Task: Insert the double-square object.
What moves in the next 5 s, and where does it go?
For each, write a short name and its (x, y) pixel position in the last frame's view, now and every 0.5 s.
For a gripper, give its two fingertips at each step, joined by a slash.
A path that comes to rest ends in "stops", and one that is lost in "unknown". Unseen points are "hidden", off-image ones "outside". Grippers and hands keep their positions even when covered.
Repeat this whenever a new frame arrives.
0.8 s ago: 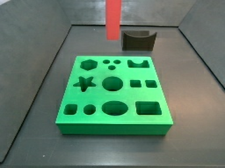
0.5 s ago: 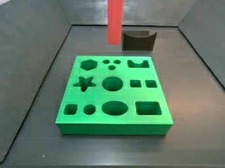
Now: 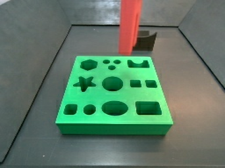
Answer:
red double-square peg: (130, 13) (138, 20) (140, 27) (139, 32) (145, 39) (145, 48) (147, 51) (150, 53) (149, 57) (146, 66) (144, 70)
green board with shaped holes: (114, 93) (114, 93) (114, 93) (114, 93) (114, 93) (114, 93) (114, 93) (114, 93) (114, 93) (111, 92) (110, 88)
gripper: outside (156, 6)/(137, 3) (151, 15)/(136, 10) (144, 23)/(136, 17) (150, 32)/(145, 25) (147, 44)/(145, 36) (152, 47)/(149, 39) (154, 49)/(151, 41) (154, 52)/(150, 43) (149, 62)/(147, 53) (146, 66)/(143, 57)

